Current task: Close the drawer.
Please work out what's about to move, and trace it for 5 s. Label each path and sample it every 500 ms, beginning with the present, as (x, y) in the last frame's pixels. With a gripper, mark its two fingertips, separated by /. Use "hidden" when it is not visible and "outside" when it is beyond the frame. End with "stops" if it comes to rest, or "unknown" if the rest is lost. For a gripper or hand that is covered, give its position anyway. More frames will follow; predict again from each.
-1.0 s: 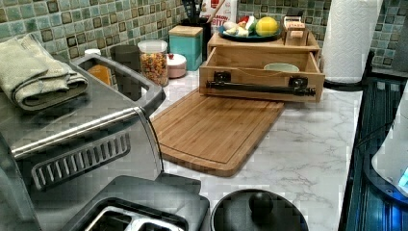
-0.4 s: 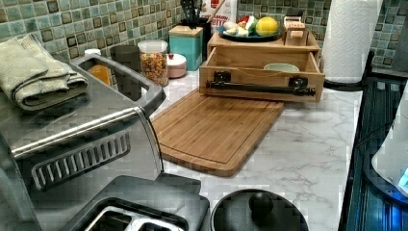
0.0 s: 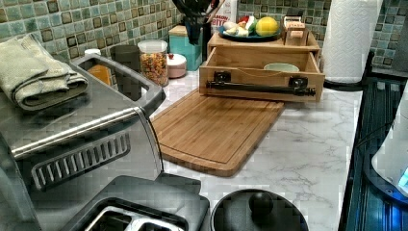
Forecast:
black robot gripper: (194, 45)/(193, 41) (198, 56)/(197, 52) (201, 67)/(201, 63) (205, 78)/(205, 74) (221, 102)/(220, 98) (245, 122)/(244, 118) (256, 128)/(255, 124) (256, 120)/(256, 116) (257, 112)/(257, 108) (257, 105)/(257, 102) (257, 99)/(257, 96)

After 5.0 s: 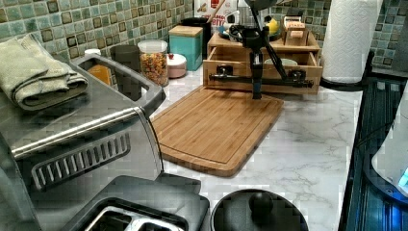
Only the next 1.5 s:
wooden drawer with black handle: (262, 67) (262, 60) (262, 56) (262, 56)
black robot gripper: (257, 99)/(257, 96) (257, 86)/(257, 83) (256, 78)/(256, 76) (255, 78)/(255, 76)

